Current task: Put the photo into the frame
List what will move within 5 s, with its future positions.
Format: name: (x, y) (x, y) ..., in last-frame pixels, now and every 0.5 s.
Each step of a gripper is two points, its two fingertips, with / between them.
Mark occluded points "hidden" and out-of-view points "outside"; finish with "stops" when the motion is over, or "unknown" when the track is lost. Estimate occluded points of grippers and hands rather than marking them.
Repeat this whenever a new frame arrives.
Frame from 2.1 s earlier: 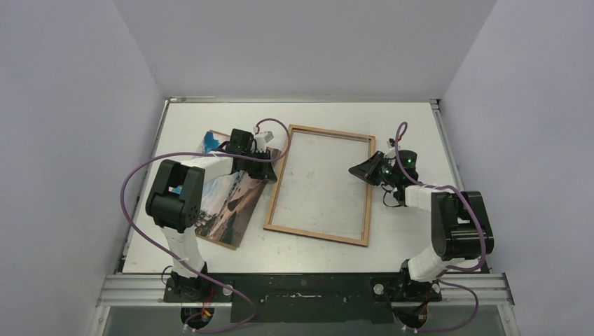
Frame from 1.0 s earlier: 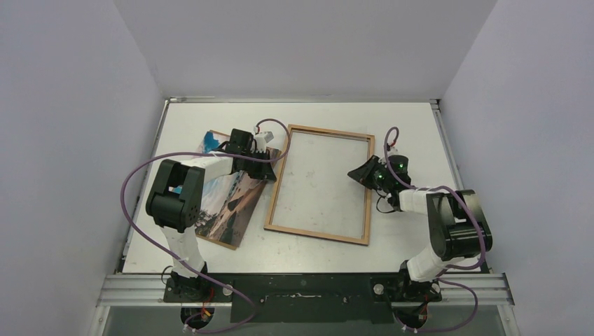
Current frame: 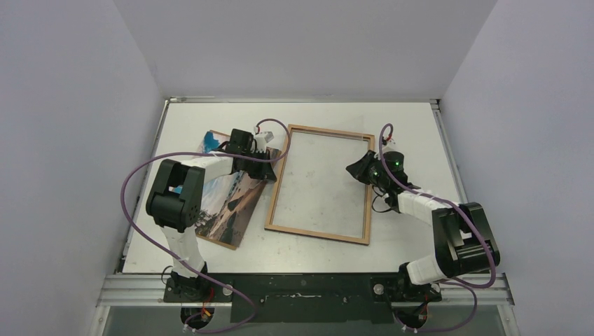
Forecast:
robot's right gripper: (347, 168)/(348, 168) (345, 169)/(351, 171) (336, 171)/(358, 175) (337, 172)/(361, 175) (339, 174)/(364, 176) (340, 173)/(364, 175) (340, 175)/(365, 176) (344, 175)/(368, 176) (347, 174)/(371, 176) (346, 171)/(370, 173) (344, 160)/(369, 163)

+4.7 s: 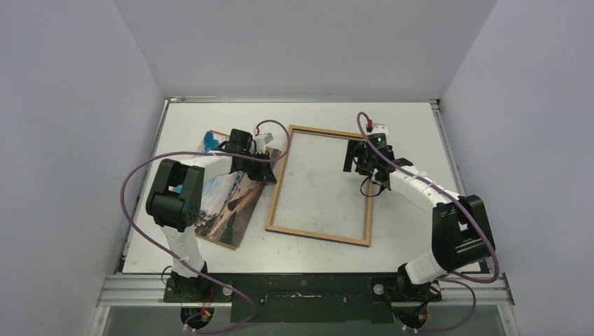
beach photo: (223, 187) (223, 187) (223, 187) (223, 187) (223, 187) (225, 187) (228, 187) (230, 187) (227, 186) (225, 185) (234, 176)
robot's left gripper: (276, 181)/(277, 181) (243, 150)/(252, 150) (168, 163)/(179, 162) (167, 182)/(178, 183) (178, 186)/(189, 188) (186, 191)/(195, 192) (187, 192)/(196, 193) (189, 192)/(196, 193) (189, 192)/(197, 193) (191, 193)/(198, 193) (186, 169)/(196, 169)
robot's right gripper: (347, 165)/(372, 168) (308, 157)/(333, 157) (245, 195)/(268, 186) (247, 198)/(270, 190) (255, 195)/(278, 188) (251, 194)/(274, 190) (250, 190)/(273, 191) (251, 187)/(272, 193) (243, 181)/(260, 188) (251, 181)/(254, 182) (259, 173)/(261, 173)

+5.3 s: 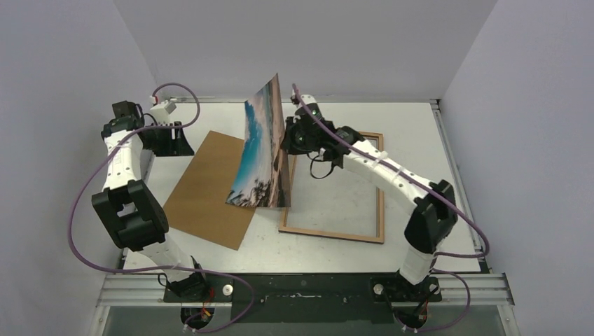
beach photo: (264, 152) (317, 125) (358, 131) (345, 170) (350, 183) (345, 186) (342, 184) (342, 184) (340, 183) (339, 181) (335, 183)
robot's left gripper: (182, 153)/(193, 153) (188, 156)/(198, 155) (192, 159)/(201, 158) (193, 161)/(202, 160) (194, 161)/(202, 160) (204, 166)/(212, 166) (213, 168)/(221, 168) stops
robot's right gripper: (282, 146)/(283, 146) (361, 105)/(363, 104) (361, 134)/(363, 133) (330, 171)/(331, 170) (317, 188)/(318, 187) (312, 183)/(313, 183) (316, 173)/(318, 174) (320, 168)/(321, 169) (323, 168)/(326, 170) (308, 163)/(330, 176) (304, 162)/(329, 175)

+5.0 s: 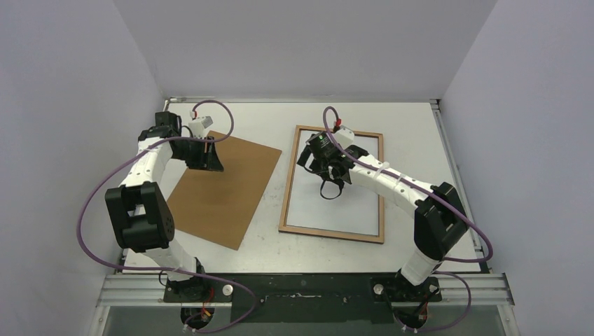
brown backing board: (222, 188) (222, 188) (222, 188) (222, 188) (223, 188) (226, 187) (233, 186) (242, 186) (253, 188) (263, 189) (263, 189)
robot's left gripper: (214, 169)/(223, 169) (187, 162)/(199, 161) (169, 174)/(180, 173) (163, 178)/(176, 178) (170, 179)/(180, 179) (174, 180)/(182, 180) (182, 179)/(190, 180) (194, 178)/(201, 179) (208, 180)/(215, 181) (215, 181)/(221, 182) (217, 181)/(222, 182)
robot's right gripper: (304, 162)/(329, 175) (270, 163)/(297, 169) (249, 187)/(274, 190) (248, 186)/(272, 191) (246, 184)/(269, 190) (246, 179)/(268, 187) (251, 170)/(273, 179) (263, 172)/(285, 182) (279, 172)/(299, 183) (287, 174)/(307, 186) (287, 175)/(307, 188)

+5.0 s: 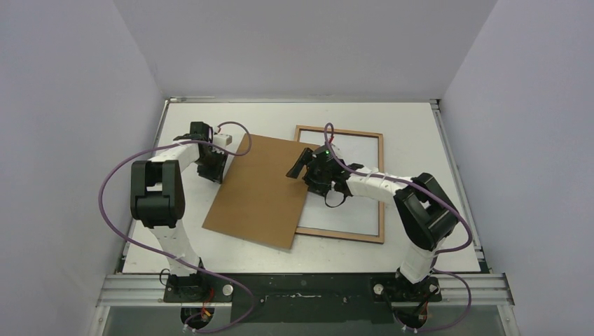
brown backing board: (263, 189) (259, 182) (258, 165) (262, 138) (266, 121) (277, 136) (287, 150) (282, 153) (279, 153) (271, 151) (262, 138)
robot's left gripper: (217, 181)/(222, 182) (215, 181)/(221, 183) (219, 182)/(226, 183) (193, 103)/(212, 105) (172, 100)/(196, 98) (166, 107)/(184, 95) (180, 102)/(198, 93) (214, 119)/(229, 111) (223, 115)/(229, 110) (222, 109)/(223, 108) (214, 97)/(214, 96)
robot's right gripper: (287, 175)/(307, 188) (282, 159)/(289, 164) (275, 163)/(277, 164) (270, 144)/(272, 144) (280, 108)/(282, 107) (279, 156)/(280, 154) (283, 178)/(282, 177) (274, 182)/(274, 182) (271, 184)/(271, 184) (268, 184)/(268, 183) (270, 182)/(270, 172)

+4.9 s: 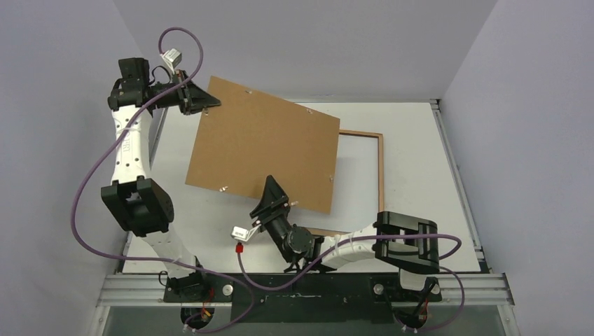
brown backing board: (265, 146) (247, 106) (240, 86) (240, 84) (240, 86) (241, 84) (272, 81) (328, 91) (315, 135) (296, 138) (276, 151)
robot's left gripper: (220, 102)/(220, 101) (183, 67)/(183, 66) (176, 52)/(175, 51) (174, 48)/(173, 48) (173, 51)/(173, 51) (169, 59)/(169, 58) (170, 77)/(175, 67) (176, 99)/(191, 92) (206, 119)/(222, 118) (232, 150)/(240, 145) (237, 136)/(236, 132)
robot's right gripper: (268, 184)/(268, 175) (270, 180)/(275, 165) (251, 142)/(281, 127) (257, 149)/(270, 152) (260, 133)/(266, 141) (259, 108)/(258, 112) (283, 102)/(284, 106) (330, 108)/(334, 111) (322, 146)/(327, 147) (311, 145)/(314, 145) (299, 156)/(301, 155)

